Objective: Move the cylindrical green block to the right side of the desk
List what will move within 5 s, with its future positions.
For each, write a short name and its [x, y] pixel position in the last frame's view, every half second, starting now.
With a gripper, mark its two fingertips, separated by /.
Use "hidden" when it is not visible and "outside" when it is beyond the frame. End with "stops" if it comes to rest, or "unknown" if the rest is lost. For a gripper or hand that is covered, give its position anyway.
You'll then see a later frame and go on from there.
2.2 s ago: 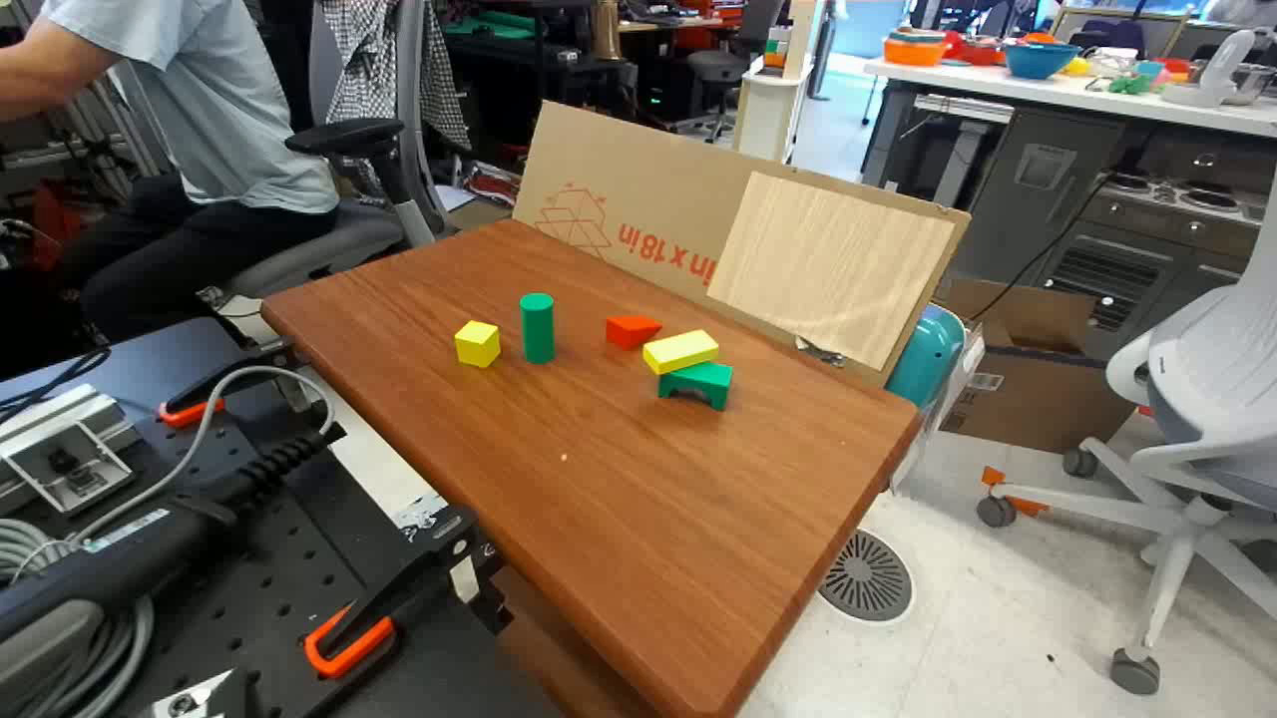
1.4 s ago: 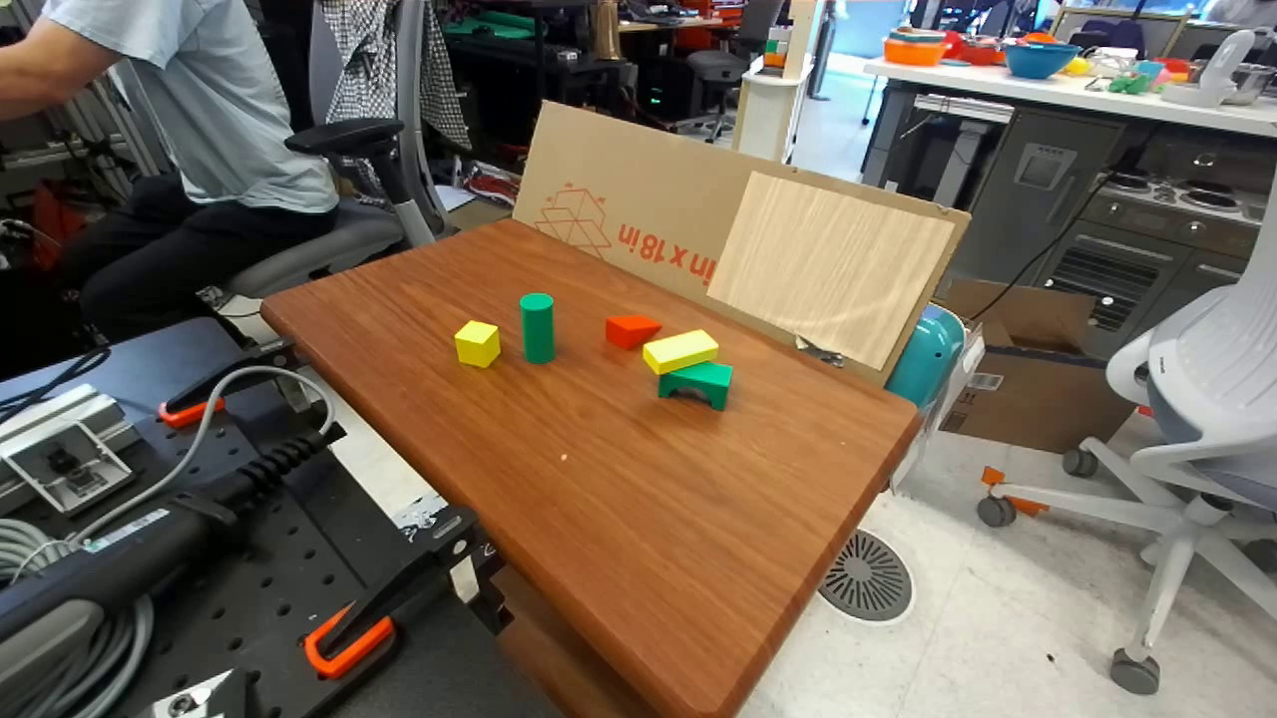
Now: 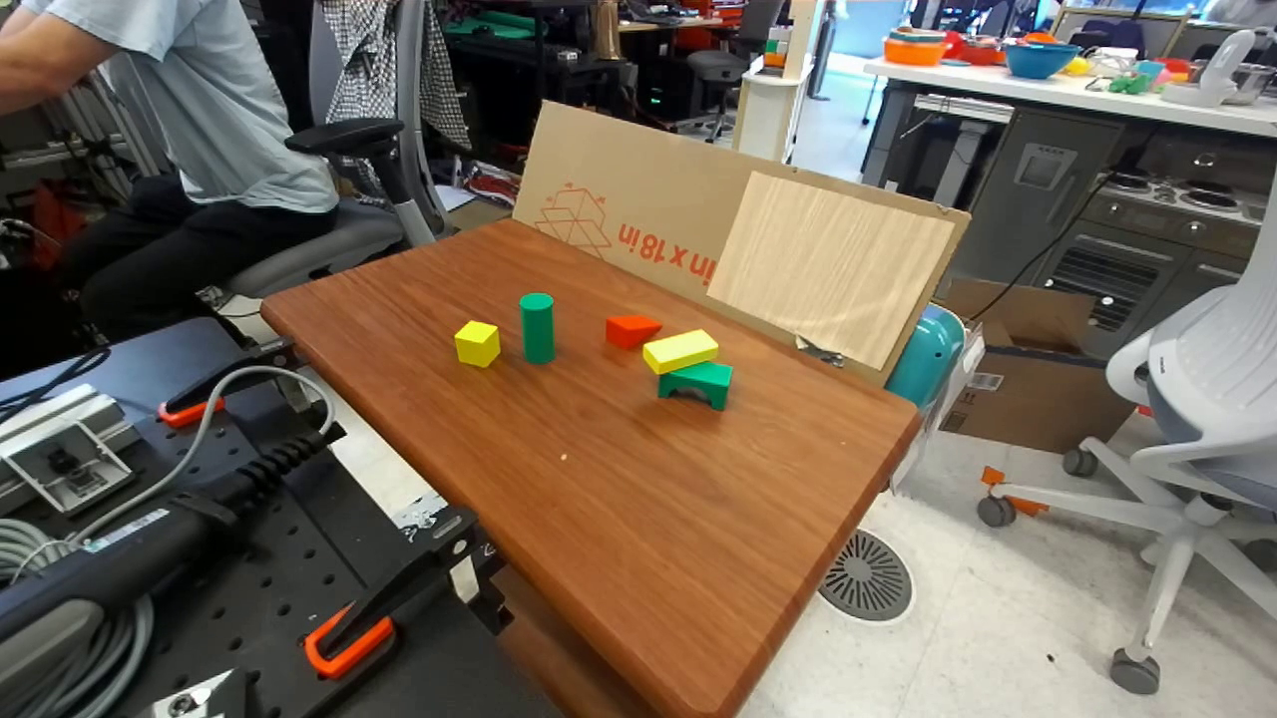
green cylindrical block: [539, 329] [539, 329] [539, 329] [539, 329] [539, 329] [539, 329] [539, 329] [539, 329] [540, 329] [547, 328] [567, 306]
gripper: outside [466, 111]/[371, 104] [508, 177]/[414, 168] [544, 222]/[455, 209] [541, 280]/[457, 259] [542, 297]/[462, 271] [558, 315]/[481, 287] [581, 304]/[506, 279] [584, 324]/[514, 302] [571, 324]/[543, 316] [581, 306]/[554, 299]

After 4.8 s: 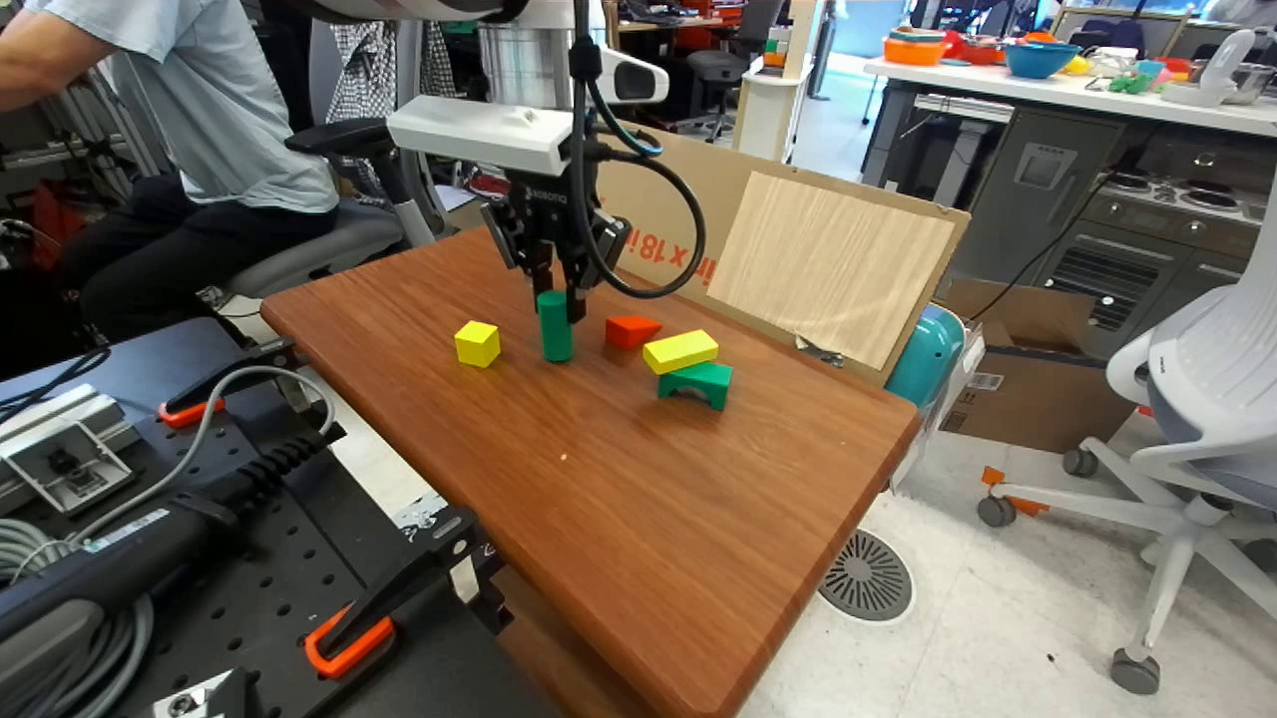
green cylindrical block: [555, 327] [585, 274] [615, 231] [597, 273] [579, 315] [575, 377] [572, 438] [598, 451] [621, 461] [643, 446] [645, 445]
gripper: [575, 318]/[548, 311] [607, 267]/[579, 261] [635, 223]/[607, 218] [642, 261]/[613, 253] [604, 308]/[575, 296] [534, 429]/[508, 406] [558, 488]/[531, 458] [628, 451]/[599, 423] [645, 463]/[620, 437] [682, 430]/[637, 391] [685, 255]/[589, 223]

